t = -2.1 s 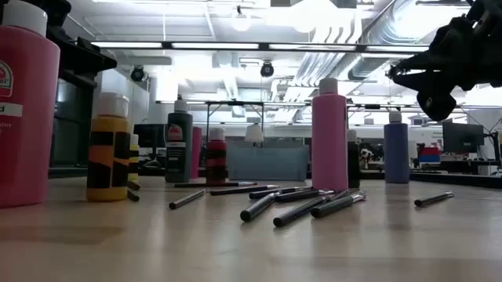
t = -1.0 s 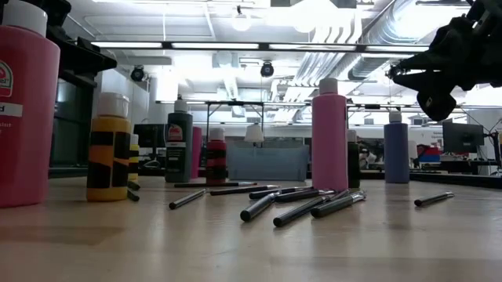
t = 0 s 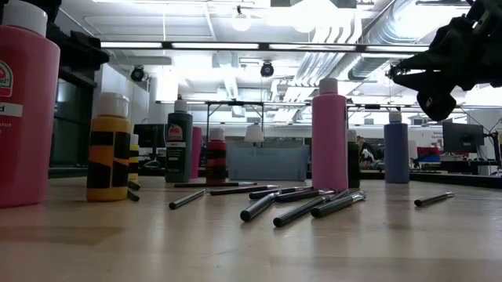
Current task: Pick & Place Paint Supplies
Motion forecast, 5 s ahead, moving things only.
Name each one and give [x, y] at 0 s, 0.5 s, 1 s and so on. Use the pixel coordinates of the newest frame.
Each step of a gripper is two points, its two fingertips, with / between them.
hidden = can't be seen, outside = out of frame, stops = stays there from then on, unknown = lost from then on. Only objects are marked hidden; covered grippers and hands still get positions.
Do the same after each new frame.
small teal paint bottle: hidden hidden hidden hidden hidden hidden hidden [133, 88] [164, 102] [203, 119] [242, 136]
robot's left gripper: [108, 63]/[91, 61] [119, 112]/[100, 111] [116, 101]/[74, 95] [122, 124]/[87, 125] [123, 128]/[92, 126] [111, 129]/[97, 128] [112, 127]/[100, 126] [128, 89]/[117, 86] [184, 34]/[179, 33] [243, 79]/[244, 79] [249, 125]/[252, 125]

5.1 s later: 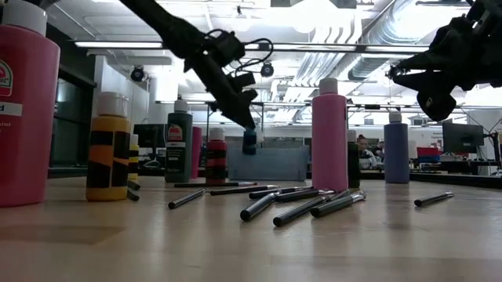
small teal paint bottle: [249, 139] [244, 149] [239, 156] [237, 157] stops
robot's left gripper: [249, 127]/[252, 128] [246, 135]/[248, 136] [241, 140]/[241, 141] [238, 143]/[238, 144] [238, 143]/[237, 144] [239, 139]/[238, 141] [233, 119]/[233, 121] [190, 98]/[190, 98] [154, 107]/[156, 108] [132, 125]/[137, 128] [128, 133]/[138, 137]

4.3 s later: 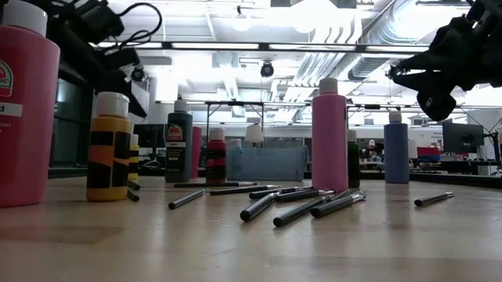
yellow paint bottle with black stripes: [131, 158] [131, 158] [131, 158] [133, 158] [136, 156] [160, 119] [205, 96] [237, 117] [238, 137] [234, 150] [233, 151]
robot's left gripper: [142, 116]/[145, 117] [126, 131]/[133, 136] [123, 139]/[135, 142] [129, 145]/[137, 147] [139, 144]/[143, 144] [164, 106]/[168, 105] [207, 77]/[210, 75] [245, 105]/[247, 104] [242, 133]/[246, 132] [237, 136]/[242, 136] [237, 137]/[241, 137]

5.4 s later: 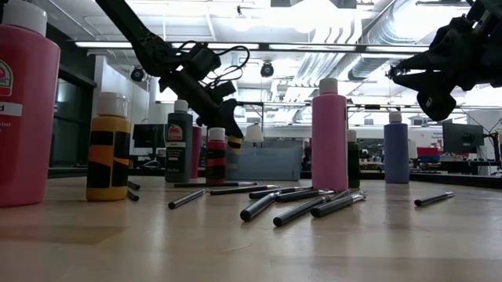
large pinkish-red paint bottle: [17, 105] [17, 105] [17, 105] [17, 105] [17, 105] [17, 105] [17, 105] [20, 105] [24, 104] [30, 94] [46, 68]
robot's left gripper: [237, 137]/[241, 137] [237, 137]/[242, 137] [236, 134]/[243, 135] [233, 99]/[233, 98] [197, 77]/[189, 75] [176, 75]/[164, 71] [94, 26]/[45, 5] [38, 21]/outside [59, 32]/outside [63, 24]/outside [42, 9]/outside

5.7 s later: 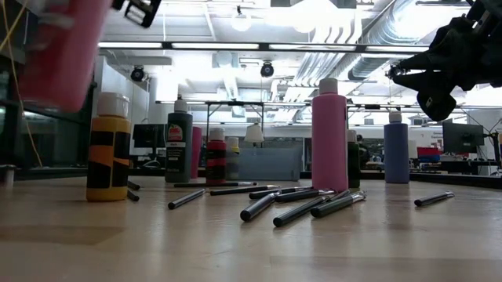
large pinkish-red paint bottle: [67, 31] [149, 67] [230, 102] [283, 133] [281, 145] stops
robot's left gripper: outside [231, 14]/[226, 6] [279, 66]/[282, 63] [286, 105]/[291, 104] [284, 116]/[288, 115] [284, 116]/[289, 115] [284, 117]/[289, 116] [278, 102]/[282, 101] [239, 98]/[230, 96] [231, 118]/[213, 112] [226, 136]/[207, 131]

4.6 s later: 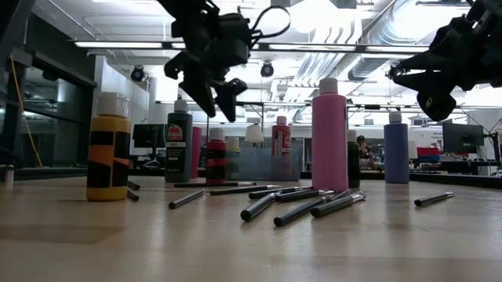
small red paint bottle with black stripes: [217, 157] [217, 157] [217, 157] [217, 155] [229, 139] [244, 126] [238, 145] [231, 153] [228, 158] stops
robot's left gripper: [230, 122]/[212, 116] [226, 137]/[207, 133] [225, 144]/[207, 141] [221, 143]/[210, 141] [232, 121]/[225, 119] [244, 105]/[242, 105] [237, 131]/[237, 131] [227, 142]/[228, 142] [226, 143]/[228, 143] [227, 121]/[226, 120] [216, 76]/[195, 69]

